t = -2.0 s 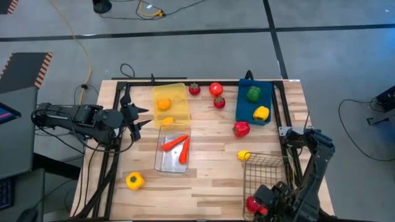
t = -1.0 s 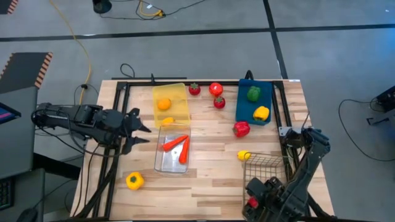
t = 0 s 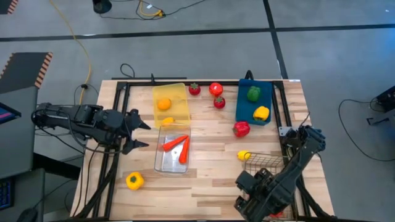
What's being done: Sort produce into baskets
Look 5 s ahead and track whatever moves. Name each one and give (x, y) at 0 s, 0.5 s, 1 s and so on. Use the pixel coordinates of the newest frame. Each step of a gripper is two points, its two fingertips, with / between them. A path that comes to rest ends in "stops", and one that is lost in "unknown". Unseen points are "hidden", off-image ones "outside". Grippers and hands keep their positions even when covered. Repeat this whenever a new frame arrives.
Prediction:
robot's left gripper: (151, 129)/(149, 144) (148, 138)/(145, 153) (142, 151)/(138, 166) (140, 156)/(138, 172) (134, 166)/(131, 183) (134, 170)/(133, 187) (134, 171)/(134, 188) (136, 174)/(136, 191) stops
robot's right gripper: (240, 197)/(251, 182) (237, 194)/(248, 178) (226, 182)/(235, 166) (219, 172)/(229, 157) stops

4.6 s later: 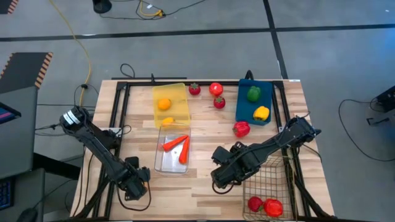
yellow bell pepper: hidden hidden hidden (187, 140) (217, 112) (241, 105) (249, 107) (248, 110) (247, 111) stops
robot's left gripper: (137, 173)/(137, 189) (138, 174)/(138, 188) (153, 166)/(152, 181) (189, 132)/(188, 148) (220, 105)/(221, 119) (244, 101)/(247, 112) (249, 103)/(253, 114) (248, 103)/(252, 114) (243, 99)/(246, 113) (231, 85)/(232, 101) (213, 83)/(212, 98)
robot's right gripper: (218, 171)/(228, 156) (219, 172)/(228, 155) (225, 169)/(233, 153) (229, 167)/(237, 149) (232, 141)/(242, 125) (230, 131)/(241, 117) (229, 129)/(241, 115) (229, 129)/(241, 115) (230, 129)/(241, 114) (236, 116)/(247, 101) (238, 109)/(249, 94)

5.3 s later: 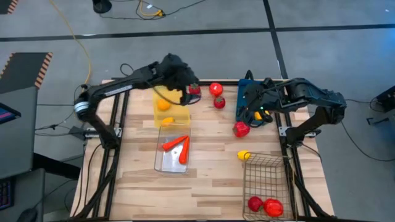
robot's left gripper: (198, 80)/(200, 95) (176, 85)/(180, 100) (171, 91)/(175, 105) (172, 94)/(176, 108) (174, 97)/(177, 112) stops
robot's right gripper: (238, 106)/(249, 91) (236, 110)/(247, 94) (233, 124)/(238, 108) (234, 125)/(238, 110) (228, 133)/(231, 116) (235, 135)/(235, 118) (239, 139)/(238, 123) (242, 139)/(240, 124) stops

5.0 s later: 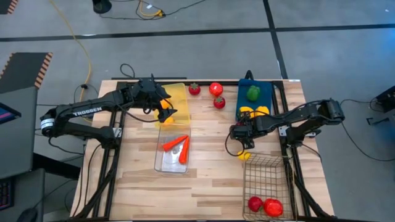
red bell pepper: (239, 129) hidden (230, 126) (227, 122) (225, 121) stops
robot's right gripper: (241, 136)/(240, 125) (236, 137)/(235, 125) (230, 131)/(231, 119) (234, 123)/(235, 113) (225, 120)/(227, 110) (225, 121)/(227, 110) (223, 123)/(228, 110) (221, 123)/(230, 114) (218, 126)/(227, 116) stops

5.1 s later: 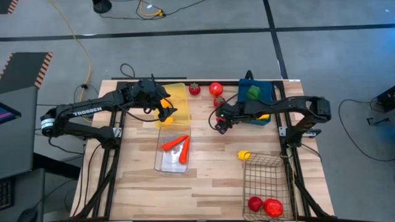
red bell pepper: (224, 120) (235, 104) (249, 101) (250, 106) stops
robot's right gripper: (219, 123)/(227, 115) (230, 107)/(239, 100) (244, 100)/(254, 94) (243, 104)/(254, 97) (243, 106)/(253, 98) (242, 102)/(253, 93) (231, 127)/(237, 117) (231, 148)/(234, 136) (234, 157)/(238, 147) (240, 159)/(243, 147) (243, 160)/(244, 149)

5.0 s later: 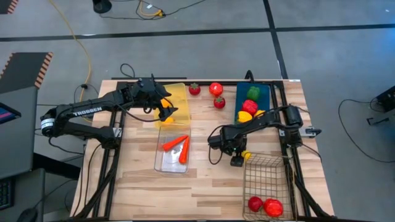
yellow lemon: (245, 155) (238, 150) (227, 139) (201, 108) (181, 93) (178, 99) (178, 99) (180, 103) (182, 110) stops
robot's left gripper: (171, 95)/(178, 108) (171, 95)/(178, 108) (169, 91)/(175, 105) (164, 82)/(172, 96) (164, 82)/(172, 95) (164, 82)/(172, 96) (164, 82)/(172, 96) (164, 82)/(172, 96) (164, 82)/(172, 96) (174, 78)/(182, 92) (187, 70)/(193, 84)
robot's right gripper: (243, 160)/(244, 149) (242, 157)/(243, 150) (225, 145)/(227, 138) (191, 111)/(195, 104) (176, 94)/(180, 88) (173, 103)/(177, 97) (173, 103)/(177, 97) (172, 104)/(177, 96) (181, 90)/(187, 81) (196, 81)/(202, 71) (204, 90)/(209, 81)

